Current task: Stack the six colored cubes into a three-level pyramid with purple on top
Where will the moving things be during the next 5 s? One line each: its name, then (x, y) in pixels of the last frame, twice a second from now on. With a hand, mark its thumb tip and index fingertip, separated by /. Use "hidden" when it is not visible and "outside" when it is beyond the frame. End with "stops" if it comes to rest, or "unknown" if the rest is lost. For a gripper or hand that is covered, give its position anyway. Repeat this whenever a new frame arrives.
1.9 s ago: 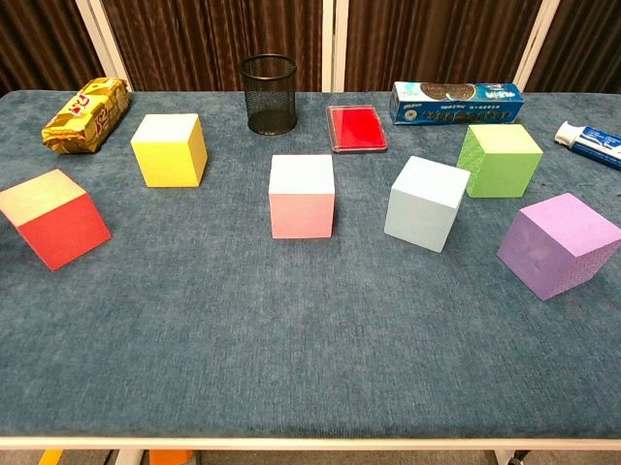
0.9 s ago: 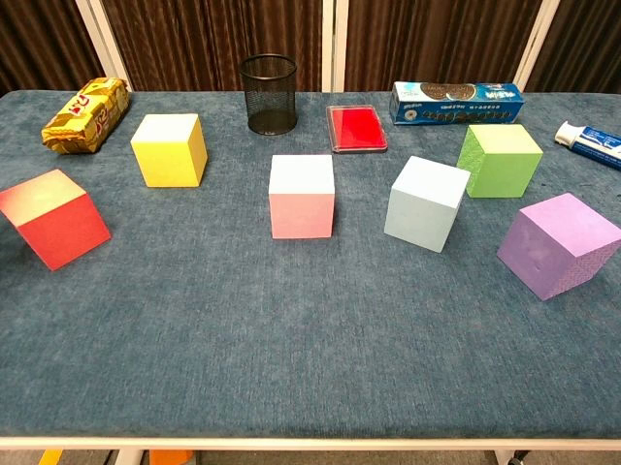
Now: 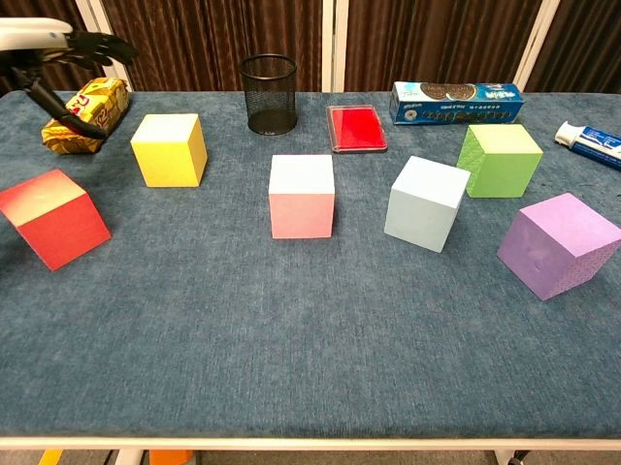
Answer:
yellow cube: (171, 150) (175, 150) (188, 141) (176, 149) (175, 148) (174, 141) (162, 163) (194, 176) (229, 184) (237, 189) (241, 197)
left robot hand: (105, 136)/(136, 53) (137, 143)/(162, 77) (158, 124)/(187, 91) (127, 148)/(154, 84) (166, 151)/(185, 83) (160, 147)/(179, 71) (142, 171)/(172, 85) (175, 187)/(206, 95) (212, 195)/(241, 104) (221, 201)/(251, 112) (227, 208)/(255, 120)

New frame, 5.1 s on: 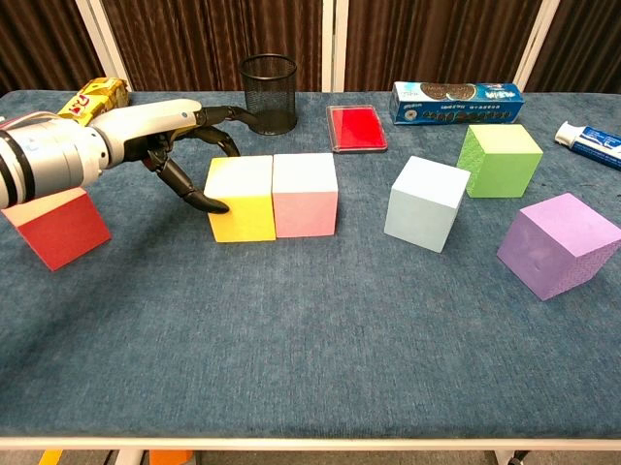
left robot hand: (228, 209)/(256, 122) (228, 208)/(257, 122) (228, 206)/(256, 121) (229, 205)/(259, 127) (231, 206)/(262, 129) (225, 202)/(259, 124) (203, 180)/(238, 98) outside outside outside outside
right robot hand: outside outside outside outside outside outside outside (574, 151)/(497, 47) (517, 182)/(422, 101) (478, 205)/(380, 134) (474, 214)/(379, 144)

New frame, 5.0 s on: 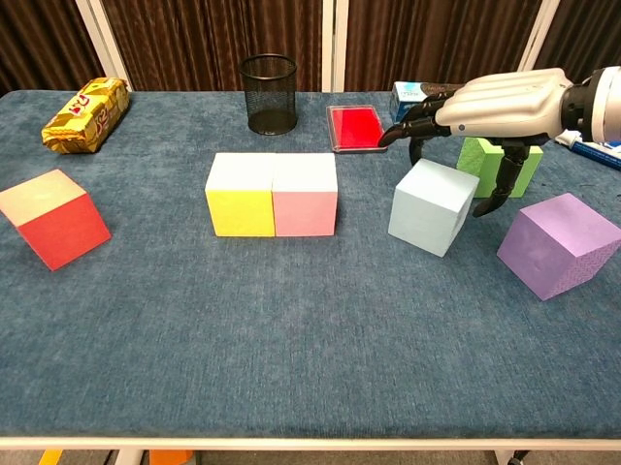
light blue cube: (432, 206) (432, 206) (439, 195) (428, 190) (404, 189) (380, 190) (373, 187) (371, 185) (370, 185) stops
right robot hand: (475, 214)/(379, 144) (468, 218)/(371, 145) (467, 207)/(377, 128) (449, 200)/(378, 119) (416, 198)/(359, 116) (384, 200)/(337, 118) (373, 197)/(333, 115) (370, 194)/(335, 112) (368, 195)/(337, 112) (366, 197)/(337, 114) (362, 200)/(334, 117)

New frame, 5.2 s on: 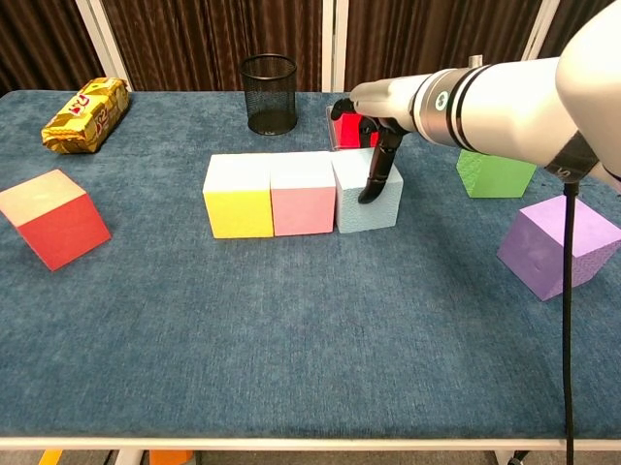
red cube: (54, 218) (54, 218) (54, 218) (54, 218) (54, 218) (54, 218) (54, 218) (54, 218) (54, 218) (51, 216) (56, 155)
left robot hand: outside outside outside outside outside outside outside (20, 224)/(22, 117) (32, 230)/(25, 128) (47, 227)/(30, 129) (52, 164)/(46, 55)
right robot hand: (360, 201)/(333, 118) (376, 208)/(341, 129) (418, 178)/(380, 94) (415, 195)/(387, 119) (401, 191)/(373, 117) (401, 179)/(372, 103) (428, 131)/(404, 50) (493, 108)/(459, 27) (521, 120)/(485, 40) (528, 125)/(495, 46) (541, 114)/(515, 34)

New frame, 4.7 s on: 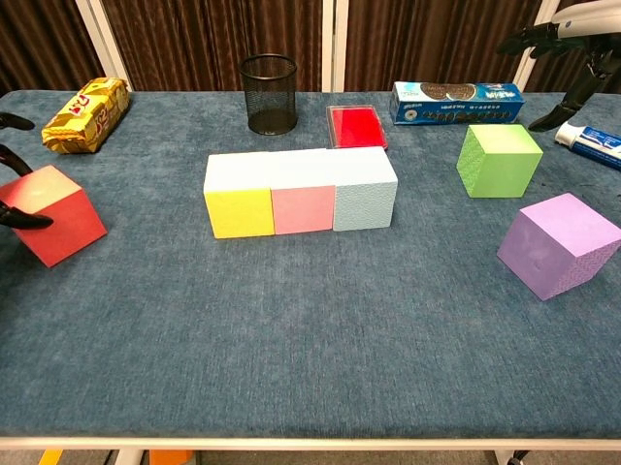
red cube: (49, 214) (61, 116) (192, 108) (229, 125) (242, 137) (249, 140) (255, 139) (257, 139) (261, 142) stops
left robot hand: (51, 222)/(33, 126) (52, 126)/(54, 8) (179, 112)/(215, 4) (219, 131)/(257, 29) (232, 142)/(273, 43) (240, 146)/(283, 50) (246, 146)/(291, 48) (248, 144)/(297, 49) (252, 147)/(302, 53) stops
right robot hand: (530, 129)/(498, 50) (549, 104)/(526, 23) (591, 74)/(577, 0) (604, 74)/(597, 0) (607, 83)/(592, 4) (607, 86)/(590, 8) (605, 89)/(589, 12) (606, 95)/(590, 17) (608, 101)/(593, 24) (608, 106)/(592, 30) (607, 111)/(591, 36)

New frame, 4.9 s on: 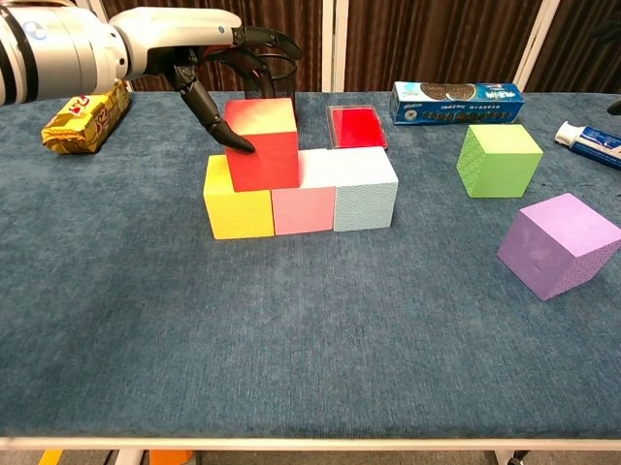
green cube: (499, 160) (499, 160) (499, 160) (499, 160) (499, 160) (499, 160) (463, 73) (365, 116) (342, 134) (334, 135) (335, 134)
left robot hand: (254, 150)/(301, 57) (255, 153)/(302, 59) (251, 154)/(300, 70) (177, 143)/(229, 56) outside outside outside outside outside outside outside
right robot hand: (607, 110)/(591, 35) (606, 114)/(590, 41) (606, 114)/(589, 42) (594, 114)/(572, 39) (544, 154)/(506, 83) (499, 168)/(459, 100) (462, 77)/(419, 0) (361, 120)/(310, 38) (334, 139)/(283, 59) (326, 142)/(276, 62) (327, 140)/(277, 60)

